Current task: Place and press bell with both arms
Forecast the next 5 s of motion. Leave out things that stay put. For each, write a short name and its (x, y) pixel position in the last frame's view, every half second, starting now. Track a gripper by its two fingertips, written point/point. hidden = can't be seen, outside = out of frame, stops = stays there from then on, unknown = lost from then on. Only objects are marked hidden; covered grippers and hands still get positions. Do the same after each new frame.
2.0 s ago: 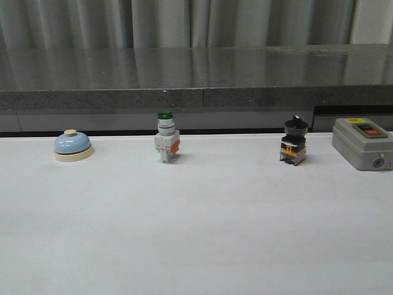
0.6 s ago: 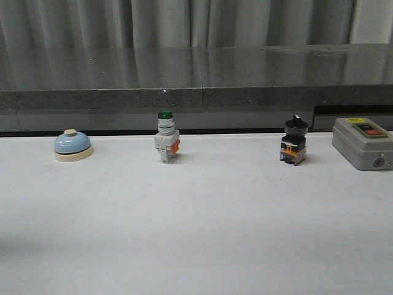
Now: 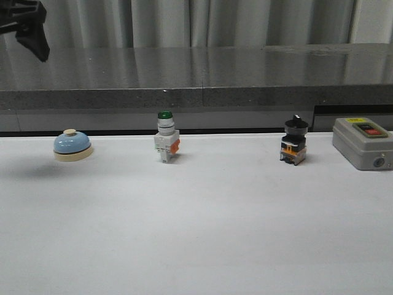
blue bell with cream base: (73, 146) (73, 146) (73, 146) (74, 146) (73, 127) (72, 95) (93, 68) (151, 75) (207, 118) (218, 166) (217, 185)
robot's left gripper: outside/(41, 61) (42, 109)/(80, 107) (58, 150)/(93, 148) (65, 154)/(91, 152) (67, 149)/(92, 147) (62, 101)/(88, 99) (69, 68)/(96, 66) (148, 72)/(177, 72) (207, 121)/(237, 126) (206, 181)/(234, 191) (201, 187)/(235, 200)

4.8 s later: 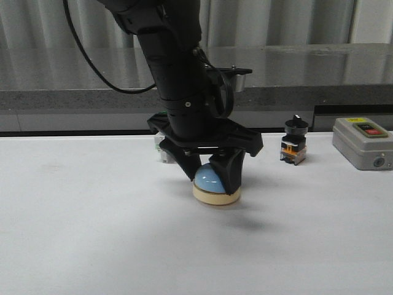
robot's left gripper: (205, 186)/(235, 196) (202, 180)/(237, 192) (224, 100)/(225, 100) (157, 11)/(157, 11) outside outside outside stops

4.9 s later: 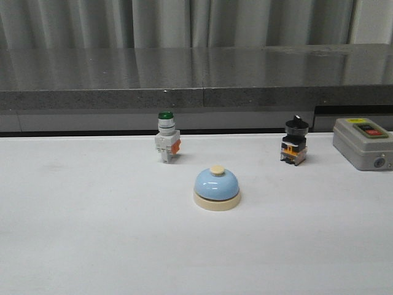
robot's right gripper: outside outside outside (286, 64)/(286, 64) (226, 117)/(226, 117) (213, 181)/(213, 181) (215, 146)/(215, 146) (322, 88)/(322, 88) outside outside outside

